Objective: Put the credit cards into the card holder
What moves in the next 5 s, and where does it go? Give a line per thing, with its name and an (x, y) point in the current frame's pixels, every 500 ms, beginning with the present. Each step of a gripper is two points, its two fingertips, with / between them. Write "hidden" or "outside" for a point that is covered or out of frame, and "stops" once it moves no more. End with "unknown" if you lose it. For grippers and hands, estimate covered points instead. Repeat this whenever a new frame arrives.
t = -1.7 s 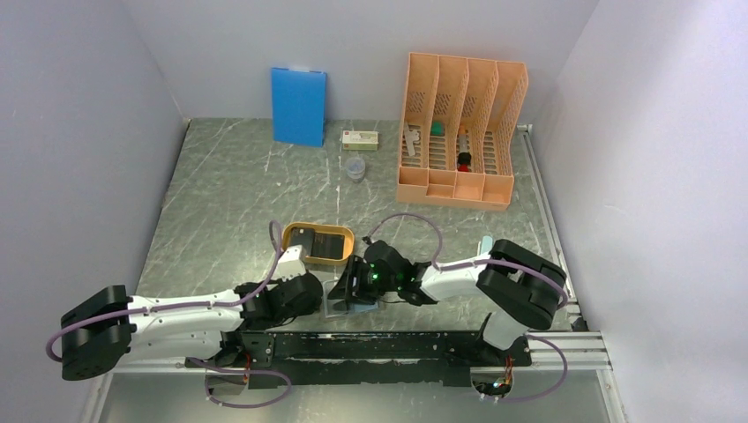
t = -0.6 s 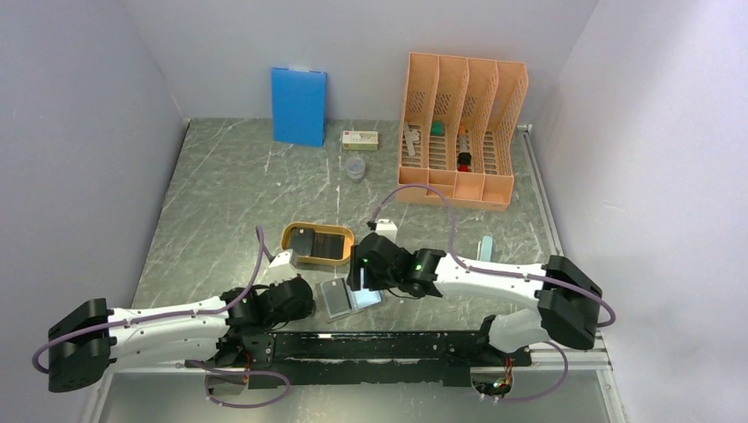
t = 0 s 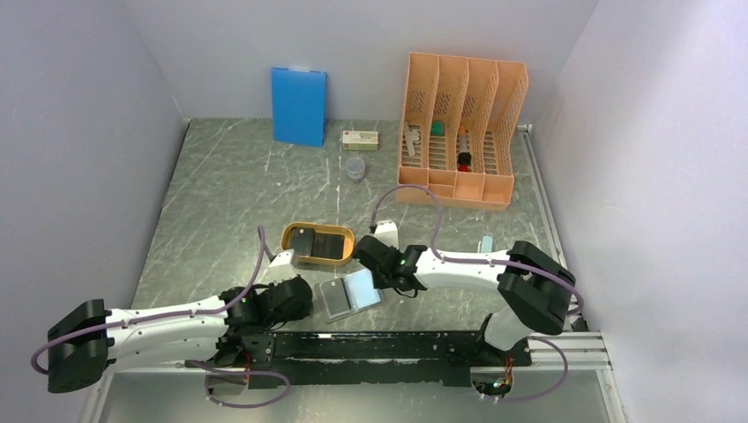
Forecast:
grey card holder wallet: (349, 294) (359, 295) (364, 298) (366, 299) (362, 297) (354, 294) (349, 291) stops
robot's left gripper: (311, 303)/(311, 303) (334, 299)/(334, 299) (346, 297)/(346, 297) (335, 298)/(335, 298) (328, 298)/(328, 298) (323, 299)/(323, 299) (335, 282)/(335, 282) (336, 289)/(336, 289) stops
robot's right gripper: (379, 277)/(384, 276) (383, 271)/(383, 271) (354, 291)/(354, 291) (344, 282)/(362, 279) (376, 294)/(380, 293) (351, 301)/(356, 300) (344, 299)/(350, 298) (348, 301)/(355, 300) (360, 304)/(376, 305) (357, 299)/(369, 304) (355, 300)/(360, 302)

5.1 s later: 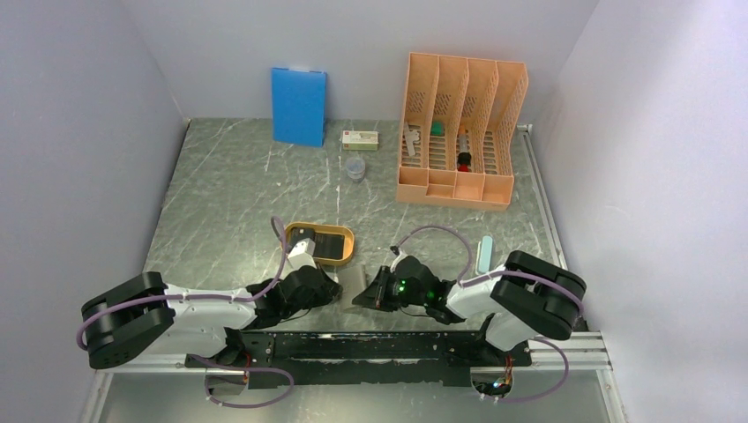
grey card holder wallet: (353, 287) (349, 265) (378, 209) (398, 169) (390, 175) (387, 176) (386, 178) (381, 183) stops
robot's left gripper: (339, 289)/(339, 289) (320, 267)/(335, 264) (318, 207)/(342, 204) (326, 182)/(352, 183) (357, 185)/(379, 194) (368, 181)/(386, 185) (372, 174)/(379, 175) (373, 175)/(383, 175) (370, 176)/(381, 176) (365, 179)/(376, 179) (362, 180)/(371, 180)
robot's right gripper: (355, 301)/(356, 301) (360, 282)/(362, 282) (408, 194)/(410, 193) (415, 182)/(416, 182) (406, 188)/(407, 187) (406, 187)/(407, 186) (401, 189)/(403, 189) (394, 193)/(395, 192) stops

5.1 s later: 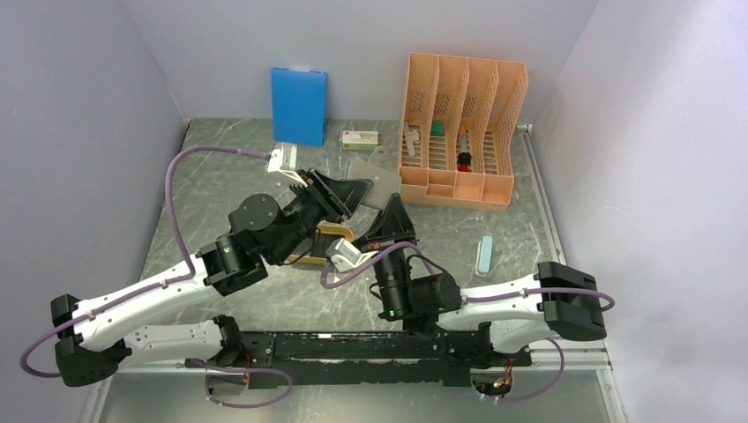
grey card holder wallet: (375, 185) (350, 199) (326, 214) (336, 238) (338, 246) (335, 247) (332, 247) (332, 241) stops
robot's left gripper: (364, 181)/(371, 180) (358, 183)/(361, 183) (319, 202)/(321, 203) (331, 234)/(333, 236) (332, 237)/(333, 239) (330, 237)/(332, 239) (327, 238)/(328, 240) (329, 232)/(330, 233) stops
robot's right gripper: (390, 194)/(392, 193) (374, 206)/(405, 184) (375, 216)/(405, 187) (374, 230)/(388, 208) (366, 231)/(374, 219) (367, 228)/(371, 222) (365, 226)/(365, 225) (353, 230)/(353, 230) (348, 232)/(348, 232) stops

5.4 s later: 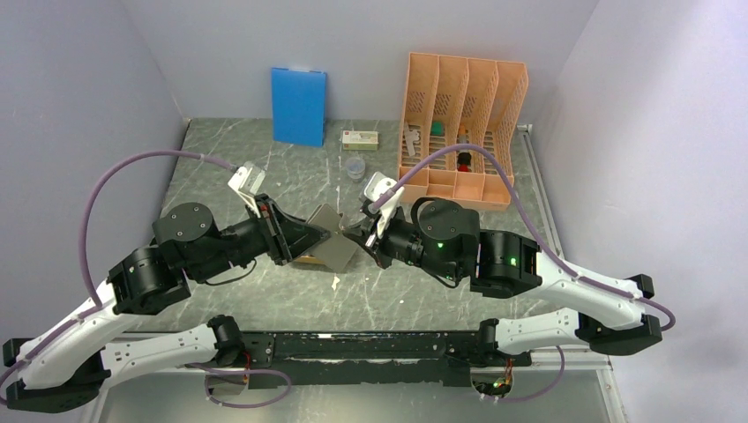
robot's right gripper: (345, 229)/(345, 229) (344, 231)/(344, 231) (342, 233)/(342, 233) (337, 236)/(337, 236) (333, 240)/(333, 240) (332, 247)/(332, 247) (341, 247)/(341, 247) (343, 242)/(343, 242) (338, 243)/(338, 243) (338, 244)/(338, 244) (338, 250)/(338, 250)

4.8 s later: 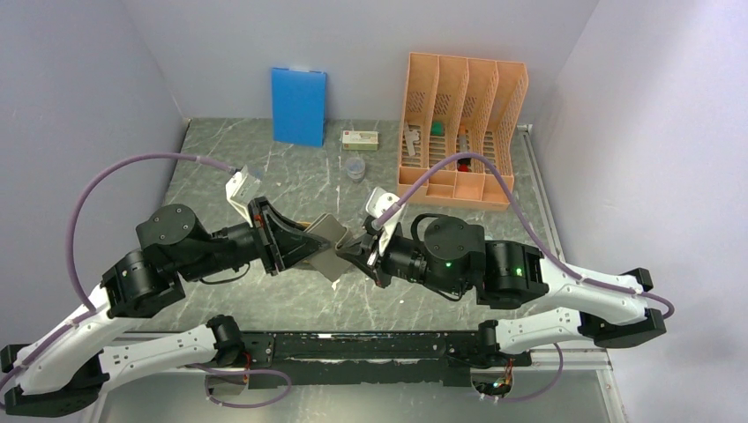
grey card holder wallet: (328, 247) (321, 238) (313, 229) (311, 229) (309, 232) (304, 235) stops
robot's left gripper: (330, 240)/(331, 243) (331, 246)/(332, 249) (310, 230)/(311, 232) (307, 222)/(309, 222) (300, 225)/(302, 225) (298, 226)/(301, 226) (296, 226)/(298, 226) (295, 226)/(297, 226) (299, 228)/(302, 228) stops
robot's right gripper: (338, 248)/(338, 248) (338, 252)/(338, 252) (338, 246)/(338, 246) (341, 243)/(356, 223) (326, 223)/(339, 210) (324, 218)/(332, 209) (320, 221)/(325, 215) (321, 220)/(321, 220) (316, 223)/(316, 223) (313, 229)/(313, 229) (312, 229)/(312, 229)

